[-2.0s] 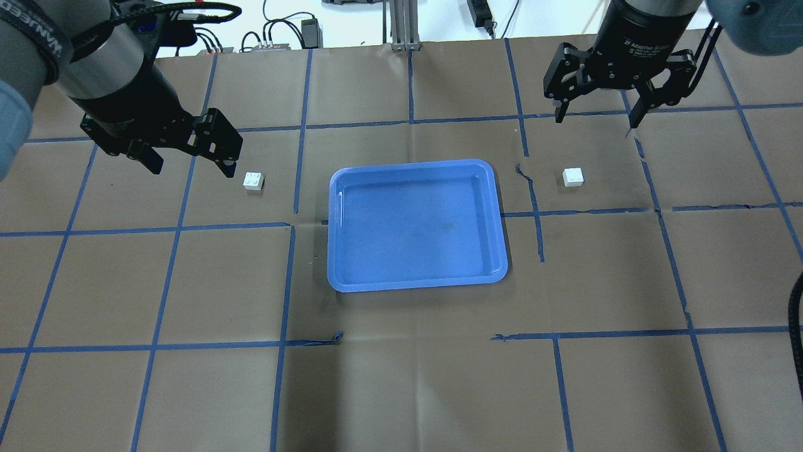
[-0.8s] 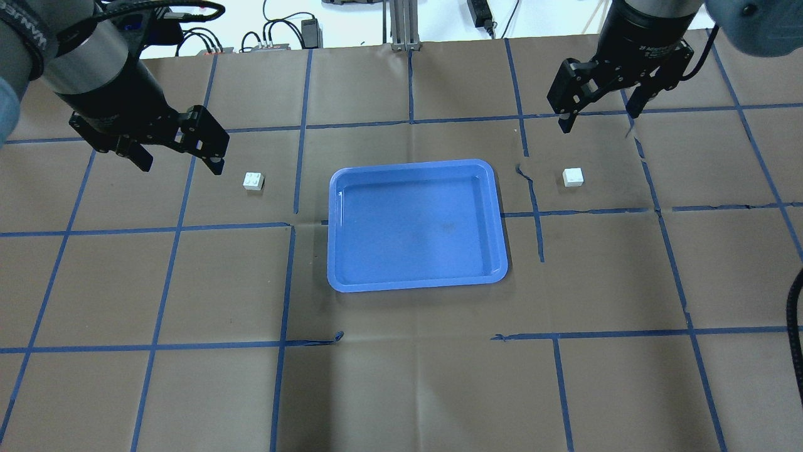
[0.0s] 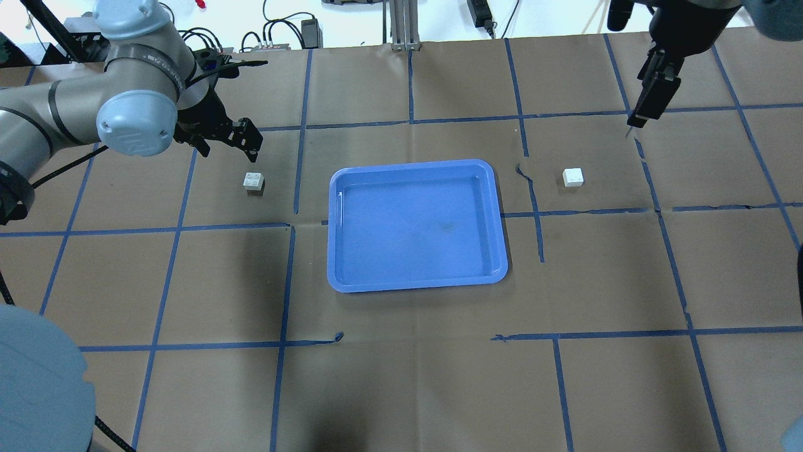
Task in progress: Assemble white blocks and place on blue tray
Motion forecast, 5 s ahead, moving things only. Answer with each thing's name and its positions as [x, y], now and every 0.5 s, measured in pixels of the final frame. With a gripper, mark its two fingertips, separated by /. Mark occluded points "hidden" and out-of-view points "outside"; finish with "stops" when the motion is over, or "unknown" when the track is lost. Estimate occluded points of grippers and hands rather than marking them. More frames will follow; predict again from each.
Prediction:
small white block: [253, 182] [253, 182] [253, 182] [253, 182] [257, 180] [299, 179] [381, 201] [416, 227] [416, 232] [415, 236] [409, 235]
small white block: [572, 177] [572, 177] [572, 177] [572, 177] [572, 177] [572, 177] [573, 177] [576, 171] [586, 156] [595, 141] [588, 161]
robot's left gripper: [211, 153]/[254, 157] [228, 174]/[265, 179] [235, 174]/[268, 179] [246, 175]/[267, 177] [251, 177]/[265, 179] [290, 170]/[305, 170] [380, 197]/[397, 194] [411, 226]/[428, 225] [410, 235]/[427, 235] [408, 230]/[425, 230] [402, 227]/[419, 227]
robot's right gripper: [630, 124]/[643, 83] [655, 113]/[643, 72] [622, 128]/[609, 91] [591, 156]/[582, 120] [582, 183]/[574, 147] [579, 194]/[572, 161] [575, 188]/[571, 169] [577, 179]/[574, 165] [588, 154]/[585, 139] [595, 149]/[591, 133] [588, 171]/[584, 154]

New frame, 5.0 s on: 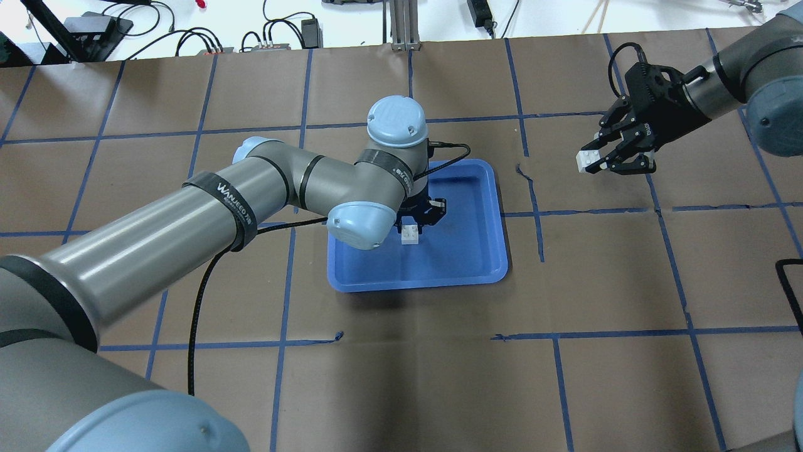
small white block: [588, 161] [587, 164] [590, 164] [591, 164] [538, 172] [481, 186] [452, 198] [429, 216] [431, 224] [430, 229] [426, 232]
robot's left gripper: [402, 227]/[419, 227] [395, 227]/[425, 227] [387, 212]/[430, 212] [335, 183]/[387, 177] [230, 175]/[295, 169] [204, 169]/[272, 162] stops
robot's right gripper: [588, 171]/[584, 154] [587, 173]/[584, 156] [591, 172]/[588, 155] [585, 174]/[582, 156] [542, 181]/[540, 164] [484, 194]/[483, 177] [447, 208]/[447, 192] [427, 223]/[428, 207] [429, 232]/[429, 217] [428, 237]/[428, 222] [423, 240]/[423, 225]

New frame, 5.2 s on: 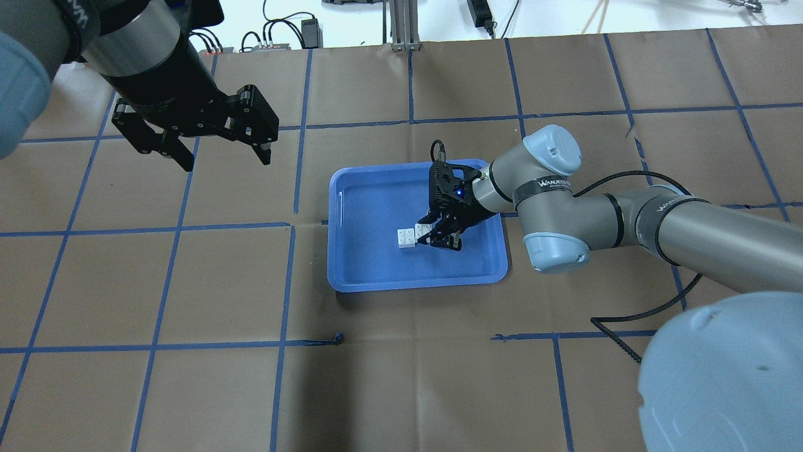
robot's right gripper: [422, 241]/[422, 226] [421, 243]/[421, 227] [421, 245]/[421, 230] [421, 247]/[421, 232] [420, 244]/[421, 229] [420, 245]/[421, 229] [420, 245]/[420, 229] [420, 247]/[421, 228] [420, 248]/[421, 226] [423, 247]/[429, 209] [434, 224]/[442, 186]

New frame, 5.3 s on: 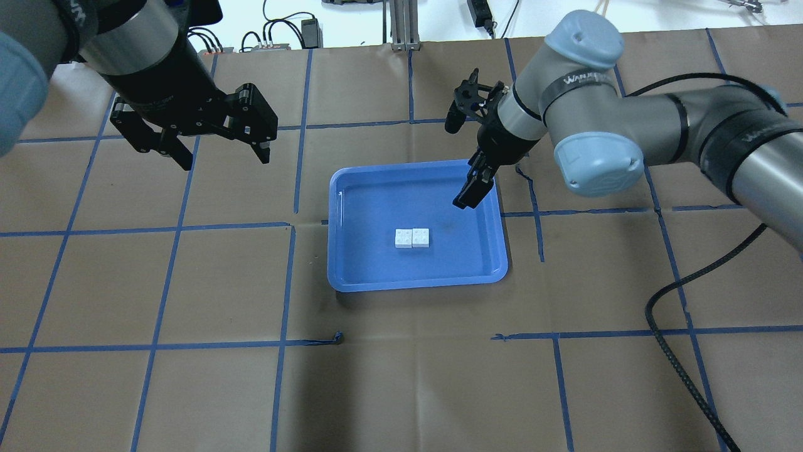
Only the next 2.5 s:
robot's right gripper: [456, 206]/[469, 169] [499, 175]/[539, 152] [560, 145]/[622, 139] [564, 141]/[634, 143] [555, 148]/[625, 150] [559, 151]/[629, 153]

